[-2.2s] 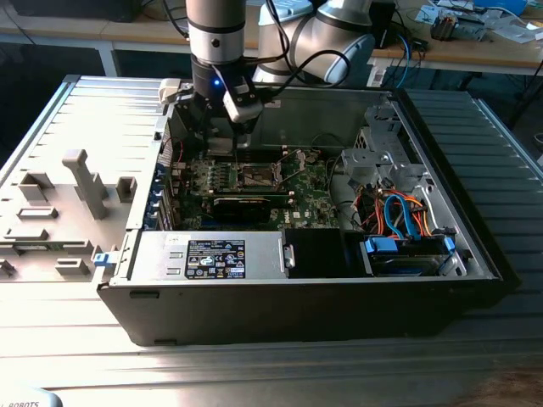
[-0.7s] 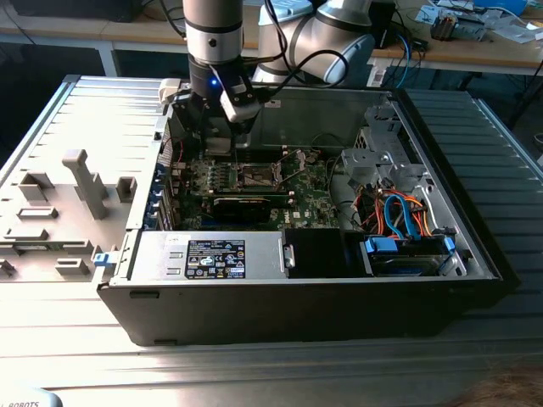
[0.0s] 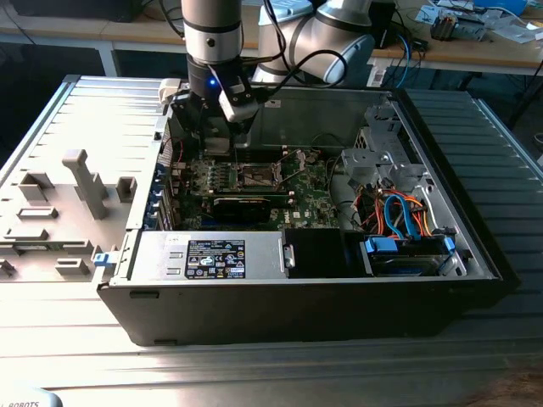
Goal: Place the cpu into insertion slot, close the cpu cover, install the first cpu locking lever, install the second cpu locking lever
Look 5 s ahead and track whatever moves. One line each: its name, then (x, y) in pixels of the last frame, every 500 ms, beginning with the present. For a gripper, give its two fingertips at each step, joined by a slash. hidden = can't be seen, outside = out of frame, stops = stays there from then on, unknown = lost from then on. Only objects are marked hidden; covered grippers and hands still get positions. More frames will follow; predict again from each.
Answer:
silver square CPU chip: (217, 146) (216, 145) (215, 145) (214, 145) (214, 145) (213, 145) (212, 145) (212, 146) (216, 148) (222, 151) (239, 158)
gripper: (230, 150)/(205, 149) (229, 149)/(205, 149) (228, 149)/(203, 148) (227, 149)/(203, 148) (227, 149)/(203, 148) (227, 149)/(202, 148) (226, 149)/(201, 148) (224, 149)/(200, 148) (229, 152)/(204, 151) (237, 158)/(212, 157) (250, 163)/(226, 162)

